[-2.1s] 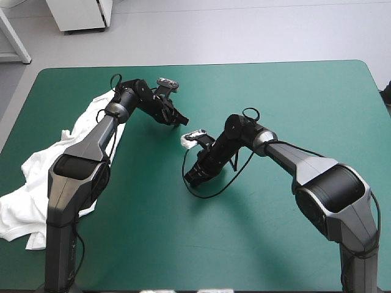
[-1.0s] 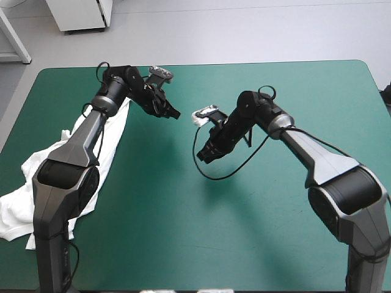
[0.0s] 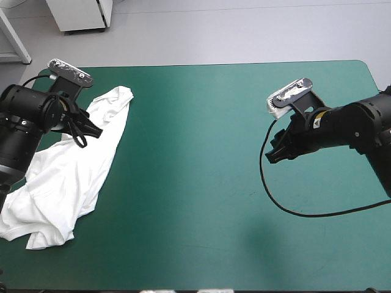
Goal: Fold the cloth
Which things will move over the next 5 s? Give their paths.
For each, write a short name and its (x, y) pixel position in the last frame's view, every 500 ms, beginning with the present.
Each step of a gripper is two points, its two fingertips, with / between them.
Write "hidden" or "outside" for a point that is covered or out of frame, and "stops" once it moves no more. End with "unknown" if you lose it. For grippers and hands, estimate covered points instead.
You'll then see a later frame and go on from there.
white shirt: (65, 177) (65, 177) (65, 177) (65, 177) (73, 175) (114, 172) (171, 179) (183, 182) stops
left gripper: (82, 132)/(90, 117) (69, 140)/(86, 130) (68, 146)/(86, 143) (70, 152)/(85, 153) (92, 152)/(96, 152) (147, 156)/(150, 155) (205, 175)/(208, 173) (211, 179)/(218, 172) (173, 161)/(183, 150) (128, 139)/(141, 124) (127, 144)/(139, 132)
right gripper: (272, 143)/(287, 159) (274, 145)/(290, 161) (271, 141)/(287, 159) (269, 137)/(283, 157) (270, 137)/(283, 157) (271, 136)/(285, 156) (271, 136)/(285, 156) (271, 136)/(285, 156) (269, 137)/(283, 157) (268, 138)/(281, 159) (265, 136)/(278, 156)

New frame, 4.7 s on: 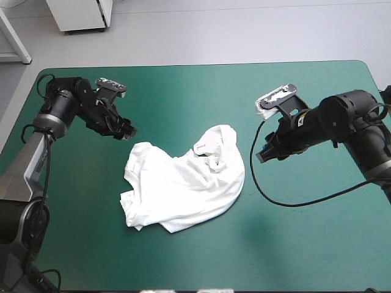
white shirt: (184, 182) (184, 182) (184, 182) (184, 182) (184, 182) (184, 182) (194, 141) (206, 118) (209, 142) (209, 167) (210, 178)
left gripper: (119, 139)/(131, 125) (131, 147)/(143, 136) (140, 153)/(150, 146) (139, 151)/(142, 149) (139, 151)/(142, 149) (139, 151)/(142, 149) (107, 119)/(110, 116) (76, 90)/(79, 85) (58, 97)/(60, 92) (64, 122)/(66, 117) (93, 133)/(96, 129)
right gripper: (267, 139)/(280, 159) (263, 135)/(276, 154) (258, 131)/(270, 148) (241, 129)/(252, 143) (227, 136)/(234, 148) (227, 144)/(230, 148) (270, 108)/(273, 112) (313, 72)/(314, 78) (326, 80)/(328, 87) (314, 109)/(315, 115) (291, 116)/(294, 121)

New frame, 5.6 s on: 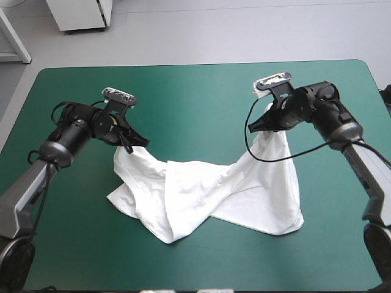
white shirt: (213, 190) (210, 170) (209, 167) (209, 166) (209, 166) (209, 166) (209, 166) (209, 166) (209, 166) (209, 166) (206, 164)
left gripper: (127, 145)/(130, 143) (136, 122)/(139, 121) (139, 127)/(144, 125) (126, 130)/(136, 121) (114, 151)/(126, 136) (114, 174)/(125, 160) (121, 176)/(128, 168) (123, 176)/(126, 173) (123, 176)/(126, 173) (123, 176)/(126, 173) (113, 171)/(116, 169)
right gripper: (266, 125)/(269, 128) (266, 118)/(269, 120) (263, 125)/(268, 127) (272, 107)/(279, 118) (287, 120)/(295, 138) (297, 149)/(307, 169) (297, 157)/(307, 178) (291, 167)/(300, 187) (282, 179)/(291, 196) (285, 191)/(289, 199) (284, 183)/(287, 185)

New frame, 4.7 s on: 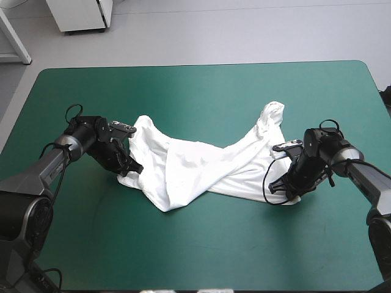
white shirt: (209, 165) (205, 163) (196, 130) (205, 137) (208, 169) (210, 167) (219, 151) (221, 147) stops
left gripper: (123, 176)/(126, 173) (108, 169)/(111, 166) (75, 89)/(78, 83) (27, 73)/(26, 64) (41, 104)/(39, 96) (71, 115)/(72, 111) (97, 107)/(100, 105) (122, 104)/(125, 102) (123, 106)/(134, 102) (117, 103)/(129, 90) (99, 125)/(111, 109)
right gripper: (287, 195)/(290, 198) (282, 176)/(285, 179) (314, 80)/(317, 87) (368, 65)/(369, 73) (337, 96)/(339, 102) (297, 105)/(299, 110) (279, 100)/(282, 103) (277, 104)/(281, 106) (279, 102)/(283, 106) (279, 94)/(280, 108) (292, 102)/(290, 115)

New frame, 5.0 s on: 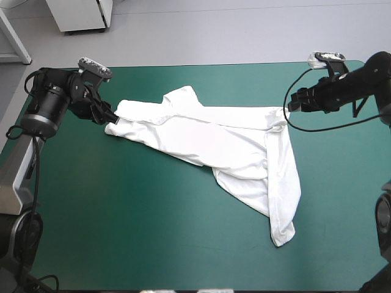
white shirt: (221, 148) (221, 148) (221, 148) (221, 148) (221, 148) (221, 148) (219, 145) (215, 141) (206, 141) (197, 143) (191, 180)
left gripper: (98, 124)/(111, 109) (101, 132)/(112, 118) (107, 132)/(117, 119) (113, 133)/(119, 126) (114, 134)/(118, 132) (114, 134)/(118, 132) (111, 130)/(115, 128) (106, 124)/(110, 122) (61, 100)/(63, 96) (7, 72)/(7, 65) (32, 106)/(34, 99)
right gripper: (292, 98)/(290, 110) (293, 152)/(301, 171) (294, 171)/(305, 193) (295, 178)/(306, 200) (294, 196)/(305, 217) (281, 211)/(290, 228) (276, 207)/(282, 218) (277, 195)/(281, 199) (326, 140)/(328, 145) (384, 76)/(384, 83) (344, 93)/(345, 99)

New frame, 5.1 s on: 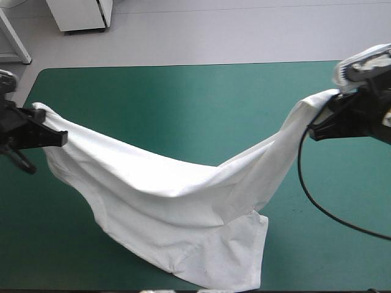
white shirt: (189, 192) (190, 189) (191, 186) stops
left gripper: (43, 117)/(45, 111) (78, 125)/(81, 121) (107, 130)/(110, 128) (106, 126)/(113, 124) (93, 121)/(102, 105) (76, 137)/(87, 121) (91, 134)/(102, 119) (105, 116)/(116, 107) (112, 124)/(121, 123) (116, 125)/(120, 124) (115, 121)/(119, 119)
right gripper: (329, 101)/(331, 106) (305, 104)/(307, 107) (285, 107)/(288, 109) (284, 113)/(288, 116) (286, 94)/(287, 108) (270, 137)/(282, 156) (250, 190)/(266, 209) (247, 201)/(264, 220) (250, 220)/(268, 239) (249, 256)/(269, 272) (242, 274)/(260, 285)

